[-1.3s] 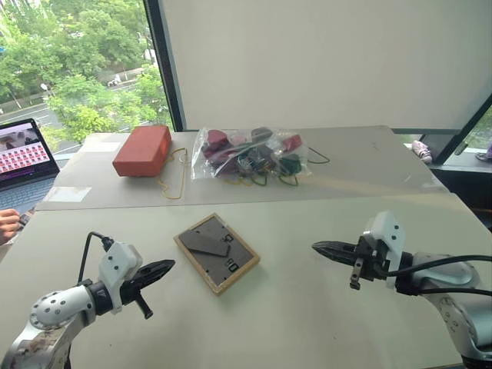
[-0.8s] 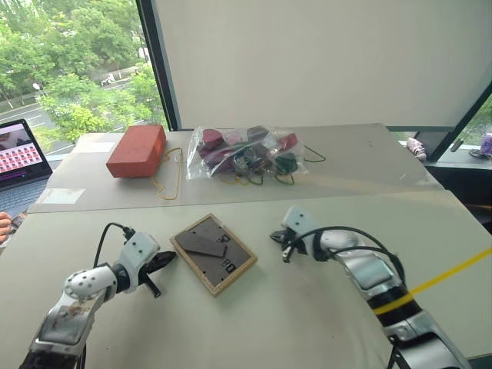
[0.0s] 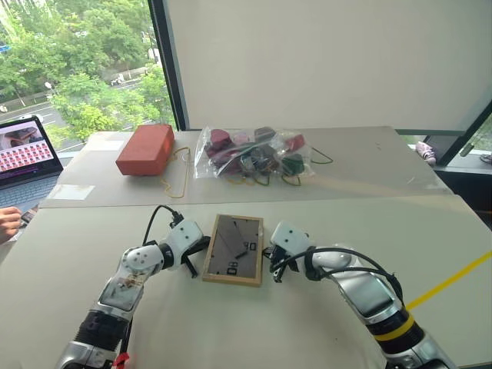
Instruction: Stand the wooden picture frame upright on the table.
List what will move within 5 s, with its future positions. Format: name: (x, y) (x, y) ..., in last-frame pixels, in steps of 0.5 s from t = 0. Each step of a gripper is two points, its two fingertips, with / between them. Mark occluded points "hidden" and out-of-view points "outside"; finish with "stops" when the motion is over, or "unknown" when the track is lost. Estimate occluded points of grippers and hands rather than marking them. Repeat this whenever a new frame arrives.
wooden picture frame: (235, 249) (235, 249) (238, 250) (236, 254) (234, 257) (233, 257) (232, 258) (236, 260) (236, 261) (239, 255) (247, 240)
left gripper: (212, 238)/(213, 240) (191, 241)/(190, 255) (206, 238)/(202, 257) (223, 251)/(217, 265) (231, 262)/(224, 271) (230, 263)/(224, 272) (229, 263)/(223, 272) (233, 265)/(227, 275) (233, 265)/(227, 275) (229, 257)/(225, 270) (218, 239)/(221, 259)
right gripper: (262, 253)/(263, 251) (263, 251)/(265, 249) (265, 252)/(266, 250) (267, 251)/(268, 248) (270, 242)/(273, 238) (242, 249)/(248, 239) (214, 256)/(223, 239) (238, 243)/(248, 226) (266, 263)/(266, 237) (262, 271)/(255, 242) (264, 252)/(260, 232)

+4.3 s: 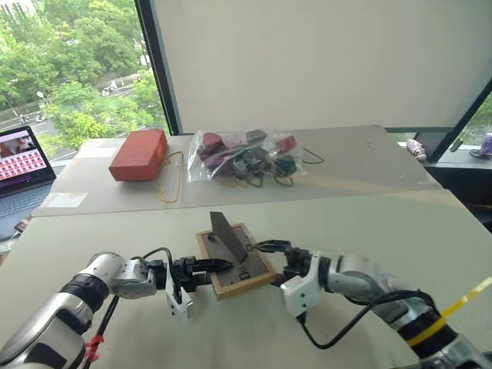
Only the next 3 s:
wooden picture frame: (235, 261) (244, 246) (252, 231) (266, 188) (264, 230) stops
left gripper: (233, 264)/(227, 275) (222, 247)/(223, 263) (211, 229)/(219, 251) (197, 234)/(211, 256) (197, 233)/(213, 254) (198, 233)/(214, 256) (169, 241)/(193, 253)
right gripper: (261, 278)/(252, 246) (263, 260)/(258, 236) (266, 241)/(264, 226) (281, 204)/(288, 196) (279, 235)/(287, 224) (273, 238)/(285, 218) (314, 262)/(333, 246)

